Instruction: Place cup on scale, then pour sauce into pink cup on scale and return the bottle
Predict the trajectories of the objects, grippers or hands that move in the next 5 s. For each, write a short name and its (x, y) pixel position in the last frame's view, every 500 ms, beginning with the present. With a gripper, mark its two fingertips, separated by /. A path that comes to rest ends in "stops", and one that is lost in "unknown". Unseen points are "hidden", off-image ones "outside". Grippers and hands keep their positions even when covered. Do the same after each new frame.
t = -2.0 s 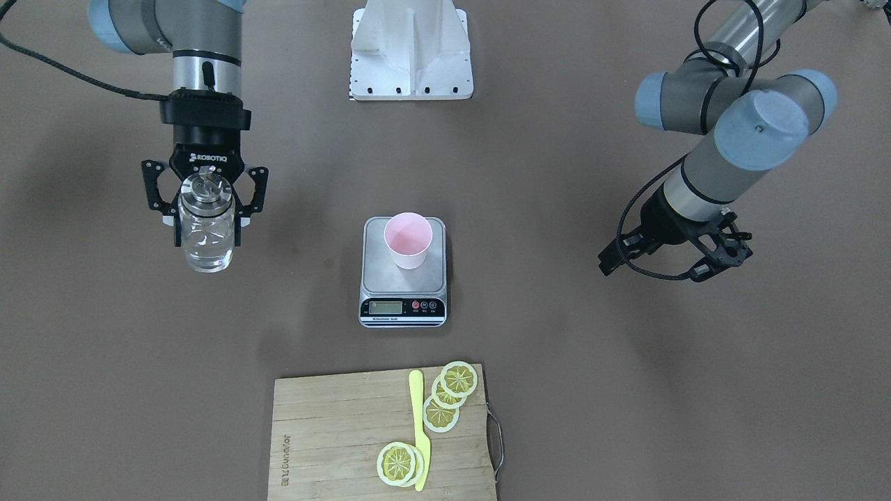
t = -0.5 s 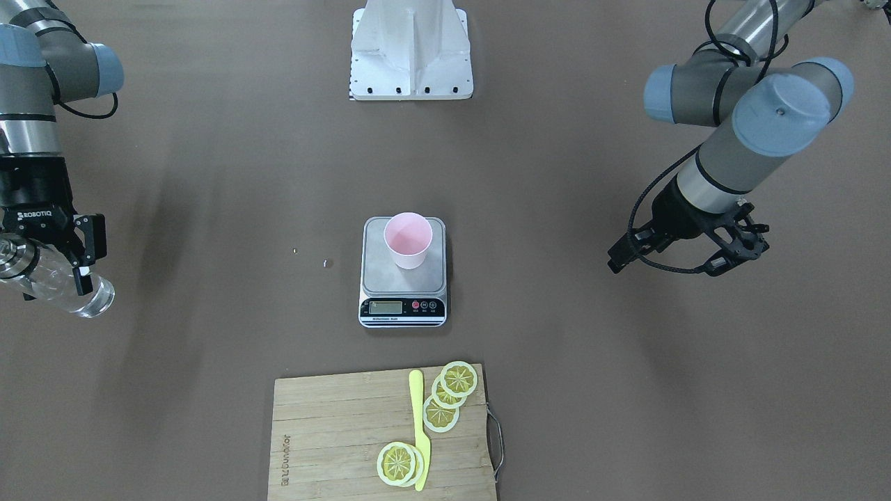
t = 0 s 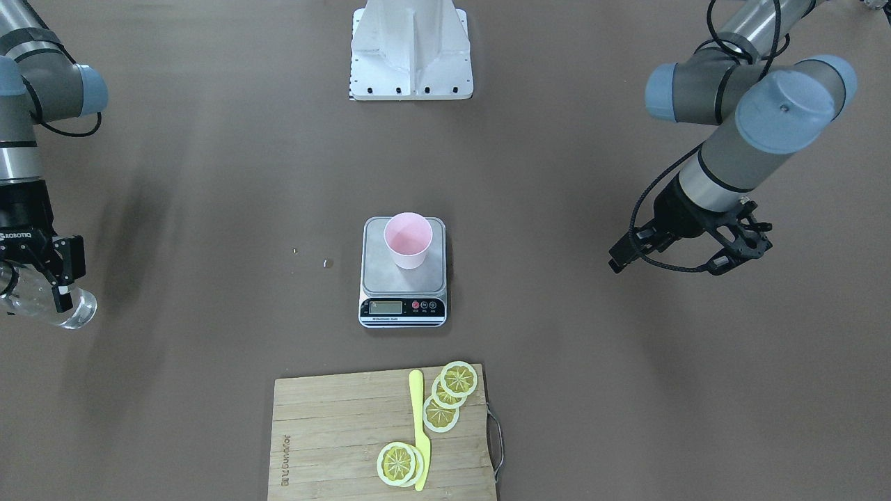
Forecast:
clear glass sauce bottle with metal spout: (35, 292) (24, 297) (29, 299) (43, 297) (52, 295) (60, 293) (62, 291) (65, 289) (69, 287) stops
robot's right gripper: (62, 311)/(19, 313) (53, 316)/(10, 316) (47, 316)/(4, 315) (74, 314)/(32, 313) (84, 311)/(42, 311) (89, 309)/(48, 310) (92, 307)/(50, 308) (94, 306)/(52, 307) (96, 304)/(55, 305) stops

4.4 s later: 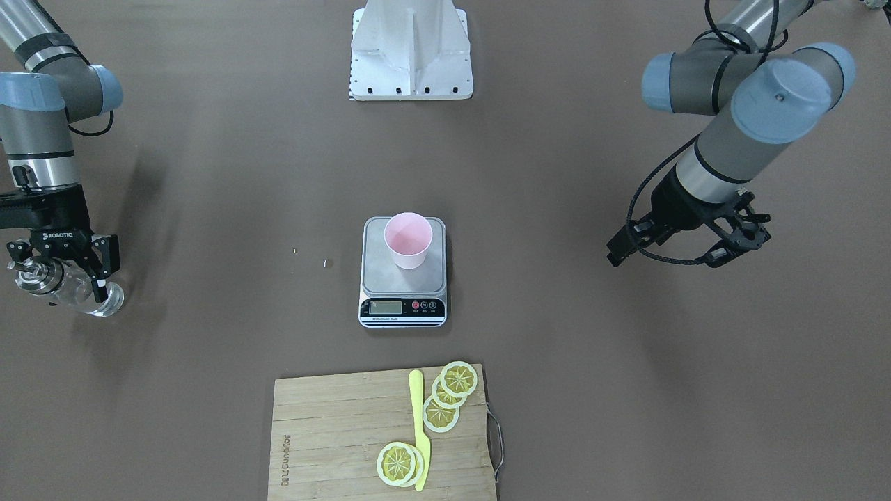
robot's left gripper: (654, 242)/(613, 260) (655, 242)/(614, 261) (655, 242)/(614, 261) (656, 242)/(615, 261) (657, 241)/(616, 261) (658, 241)/(617, 260) (658, 240)/(617, 259) (661, 241)/(620, 260) (728, 258)/(682, 273) outside/(860, 269) outside
robot's right gripper: (100, 302)/(59, 304) (99, 301)/(56, 303) (103, 293)/(45, 296) (83, 259)/(24, 262) (87, 215)/(31, 221) (68, 148)/(18, 163) outside outside outside outside outside

